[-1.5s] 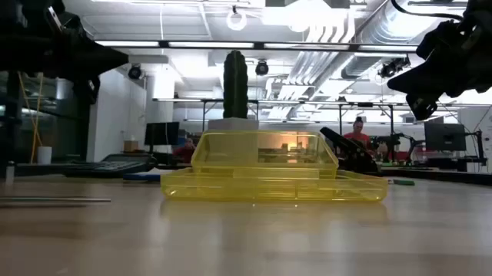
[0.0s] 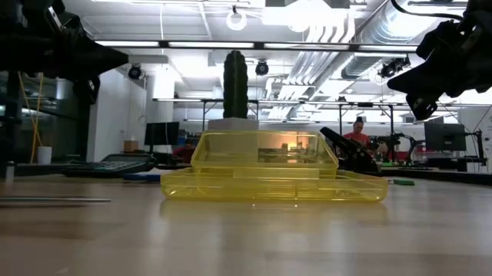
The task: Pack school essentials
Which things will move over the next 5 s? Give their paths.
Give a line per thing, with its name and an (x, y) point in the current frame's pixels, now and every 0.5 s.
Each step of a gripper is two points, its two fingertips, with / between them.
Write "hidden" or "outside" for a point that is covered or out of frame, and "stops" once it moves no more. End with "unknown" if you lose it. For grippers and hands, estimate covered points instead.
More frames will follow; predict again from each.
robot's left gripper: (127, 59)/(127, 59) (127, 59)/(127, 59) (127, 59)/(127, 59) (127, 59)/(127, 59) (127, 59)/(127, 59) (127, 59)/(127, 59) (127, 59)/(127, 59) (128, 58)/(128, 58) (125, 10)/(125, 10) outside outside
robot's right gripper: (387, 87)/(387, 87) (387, 87)/(387, 87) (387, 87)/(387, 87) (387, 87)/(387, 87) (387, 87)/(387, 87) (387, 87)/(387, 87) (386, 87)/(386, 87) (391, 17)/(391, 17) outside (333, 15)/(333, 15) (379, 116)/(390, 123)

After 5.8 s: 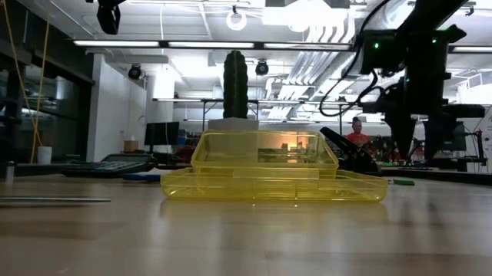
small green eraser: (402, 182) (402, 182) (406, 182) (405, 164) (335, 79) (293, 8) hidden (266, 19) (258, 50) (260, 54) (260, 55)
robot's left gripper: outside outside outside outside outside outside outside (220, 21)/(224, 3) (241, 46)/(248, 17) (251, 60)/(258, 35) (253, 56)/(256, 43)
robot's right gripper: (404, 159)/(427, 160) (389, 181)/(412, 181) (399, 187)/(413, 187) (414, 164)/(418, 164) (321, 64)/(323, 68) outside outside (265, 17)/(266, 21) (259, 48)/(260, 50) (262, 53)/(262, 56) (262, 53)/(262, 56)

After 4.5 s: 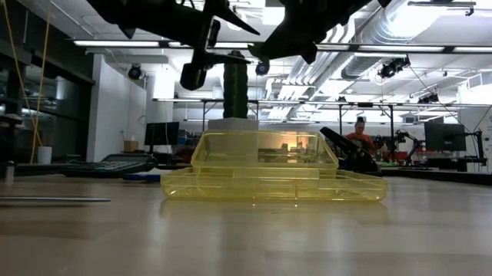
small green eraser: (260, 54) (260, 55) hidden hidden hidden hidden (255, 117) (250, 147) (248, 150) (249, 157) (251, 162)
robot's left gripper: (251, 60)/(258, 35) (253, 56)/(256, 43) (256, 58)/(256, 57) (221, 29)/(221, 29) outside (245, 16)/(245, 16) (247, 125)/(247, 125) (247, 137)/(248, 137) (247, 122)/(255, 115) (224, 1)/outside outside
robot's right gripper: (262, 53)/(262, 56) (262, 53)/(262, 56) (264, 57)/(264, 60) (291, 14)/(296, 30) outside outside outside outside stops

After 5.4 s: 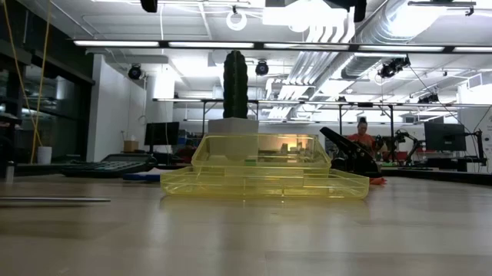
blue pen: (154, 178) (154, 178) (154, 178) (154, 178) (153, 178) (142, 149) (181, 39) hidden hidden (230, 86) (240, 136)
robot's left gripper: outside (172, 67)/(180, 56) (125, 158)/(140, 157) (127, 179)/(143, 179) (130, 184)/(137, 185) (123, 157)/(123, 157) (171, 51)/(171, 51) outside outside (218, 113)/(218, 113) (227, 139)/(227, 139)
robot's right gripper: outside outside outside/(313, 1) outside/(314, 7) outside/(314, 7) outside/(314, 7) outside/(314, 6) outside outside outside outside

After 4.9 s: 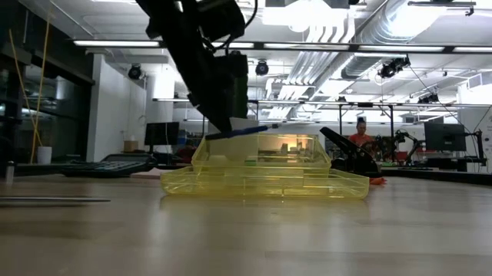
yellow translucent pencil case: (264, 169) (259, 167) (254, 154) (254, 150) stops
small green eraser: (251, 162) (247, 166) (243, 178) stops
blue pen: (241, 132) (232, 153) (229, 174) stops
robot's left gripper: (229, 135)/(229, 135) (220, 152)/(220, 152) (217, 152)/(220, 153) (232, 73)/(238, 65) outside outside outside (119, 53)/(112, 32) outside outside outside

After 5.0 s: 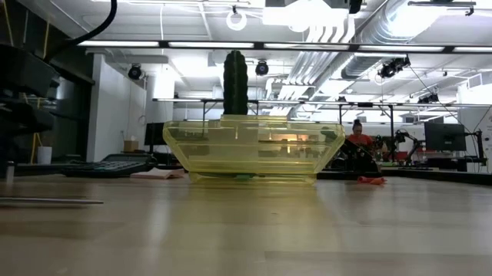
yellow translucent pencil case: (254, 150) (254, 150) (254, 150) (254, 153) (254, 163) (256, 169) stops
red-handled scissors: (22, 201) (27, 142) (35, 65) hidden (237, 117) (217, 154) (196, 192) stops
robot's left gripper: outside outside outside outside outside outside outside outside (191, 45)/(192, 25) (154, 85)/(156, 52) (146, 104)/(172, 74)
robot's right gripper: outside outside outside outside outside outside outside outside outside outside outside/(314, 7)

